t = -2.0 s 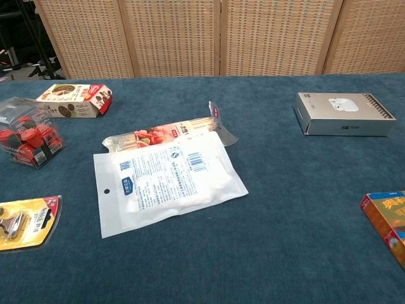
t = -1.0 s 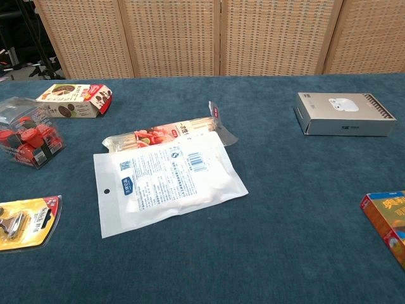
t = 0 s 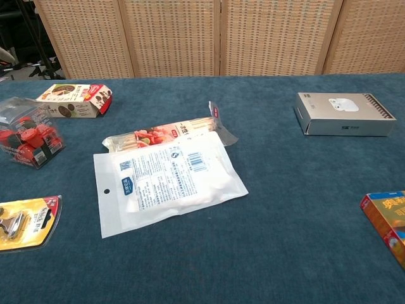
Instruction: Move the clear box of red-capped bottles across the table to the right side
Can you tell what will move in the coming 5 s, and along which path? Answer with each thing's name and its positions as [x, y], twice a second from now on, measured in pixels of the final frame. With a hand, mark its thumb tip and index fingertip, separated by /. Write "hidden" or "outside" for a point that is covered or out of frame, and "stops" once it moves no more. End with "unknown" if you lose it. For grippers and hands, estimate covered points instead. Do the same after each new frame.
clear box of red-capped bottles: [27, 132] [27, 132] [27, 132] [30, 130] [29, 129] [37, 111] [57, 90] [132, 76] [208, 89] [239, 114] [276, 126]
left robot hand: [0, 111]/[15, 61] [0, 124]/[21, 81] [0, 132]/[34, 96] [0, 134]/[45, 96] [2, 131]/[44, 92] [14, 117]/[41, 78] [38, 97]/[63, 56] [111, 83]/[133, 42] [191, 95]/[209, 57] [222, 120]/[244, 80] [230, 135]/[253, 82]

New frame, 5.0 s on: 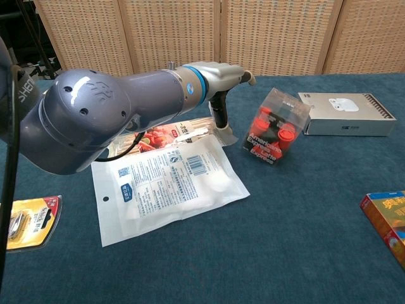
clear box of red-capped bottles: [277, 126] [264, 128] [267, 129] [267, 129] [267, 129] [267, 129] [267, 129] [268, 129] [275, 126] [298, 114] [330, 110]
left robot hand: [231, 137]/[254, 84] [222, 105]/[244, 51] [86, 91]/[118, 8] outside outside outside outside outside outside outside outside
right robot hand: outside outside outside outside [352, 123]/[313, 43] [266, 123]/[241, 67] [279, 135]/[257, 89] [286, 140]/[268, 100] [293, 137]/[278, 99] [316, 123]/[299, 85] [351, 120]/[334, 80]

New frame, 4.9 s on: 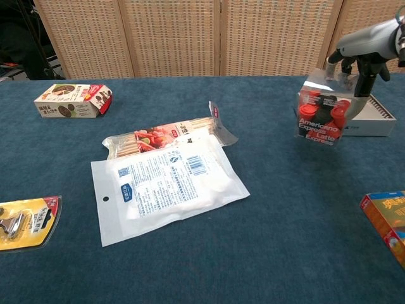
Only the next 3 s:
clear box of red-capped bottles: [326, 108] [348, 117] [362, 128] [363, 138] stops
right robot hand: [347, 118]/[329, 78] [370, 127]/[352, 87] [384, 137]/[366, 99] [383, 143]/[361, 102] [377, 143]/[354, 91] [370, 148]/[337, 91] [358, 148]/[310, 70]

